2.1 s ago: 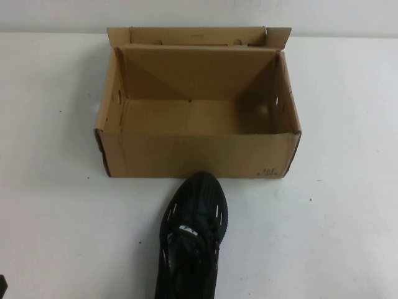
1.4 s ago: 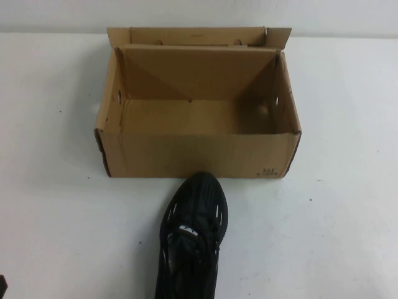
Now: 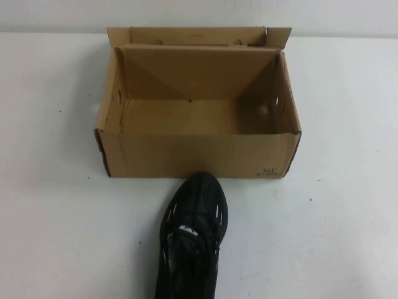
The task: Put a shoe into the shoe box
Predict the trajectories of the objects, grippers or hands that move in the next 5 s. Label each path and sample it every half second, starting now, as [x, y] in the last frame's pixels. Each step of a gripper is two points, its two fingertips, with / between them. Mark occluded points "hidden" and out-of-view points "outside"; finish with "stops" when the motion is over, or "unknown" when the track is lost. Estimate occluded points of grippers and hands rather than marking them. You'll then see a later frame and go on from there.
black sneaker: [192, 243] [192, 243] [192, 243] [192, 243] [192, 243] [192, 243] [192, 243] [188, 245] [166, 240] [95, 207] [76, 189]
robot's left gripper: outside outside outside outside outside outside outside outside outside [24, 221]/[65, 264] [27, 192]/[67, 239]
robot's right gripper: outside outside outside outside outside [327, 188]/[333, 184] [198, 235]/[212, 208] [191, 248]/[200, 223] [176, 218]/[177, 217] [122, 157]/[123, 157] [101, 142]/[102, 142]

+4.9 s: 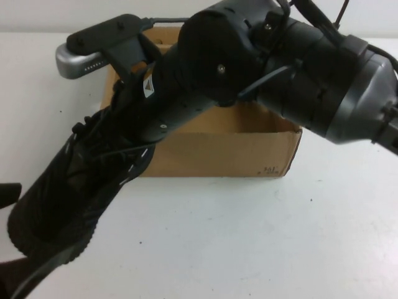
black sneaker: [77, 187] [72, 196] [71, 209] [78, 219] [98, 197] [99, 129] [138, 141] [132, 146] [116, 149] [120, 154] [135, 156]
robot's left gripper: [24, 196]/[66, 246] [49, 193]/[54, 198] [46, 203]/[48, 205] [48, 208]/[50, 211] [69, 191]/[70, 194] [66, 95]/[67, 98] [100, 114]/[101, 117] [100, 116]/[101, 119] [92, 107]/[93, 110] [91, 102]/[94, 109] [76, 55]/[110, 90]
robot's right gripper: [110, 146]/[111, 145] [89, 157]/[91, 156] [21, 141]/[71, 117] [72, 177]/[80, 118] [186, 63]/[194, 40] [206, 73]/[215, 44] [182, 110]/[194, 66] [161, 144]/[176, 99] [172, 178]/[180, 149] [173, 164]/[174, 162] [185, 161]/[186, 159]

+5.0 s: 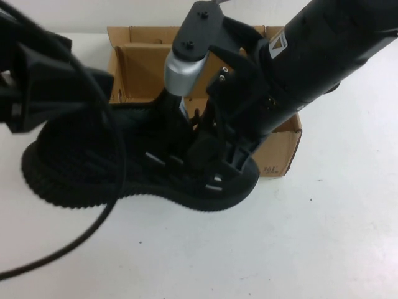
black sneaker: [136, 156] [176, 98] [190, 82] [192, 88] [189, 87] [190, 104] [191, 112] [190, 109] stops
robot's left gripper: [74, 51]/[108, 83] [67, 61]/[67, 61] [72, 153]/[72, 153] [76, 165]/[76, 165] [76, 165]/[76, 165] [76, 169]/[76, 169] [6, 145]/[6, 145] outside outside outside outside
robot's right gripper: [189, 159]/[190, 157] [226, 91]/[227, 89] [215, 75]/[216, 73] [213, 89]/[214, 88] [209, 85]/[210, 84] [199, 83]/[208, 74] [209, 27]/[210, 26] outside outside outside outside

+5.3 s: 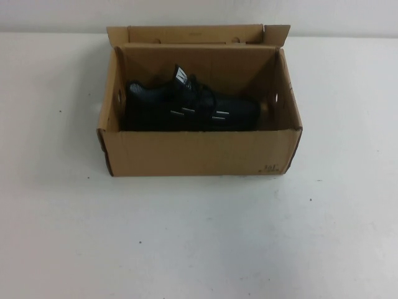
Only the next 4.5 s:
robot's right gripper: outside [396, 229]/[396, 229] [389, 242]/[389, 242] [389, 242]/[389, 242] [388, 245]/[388, 245] [387, 246]/[387, 246] [389, 243]/[389, 243] outside outside outside

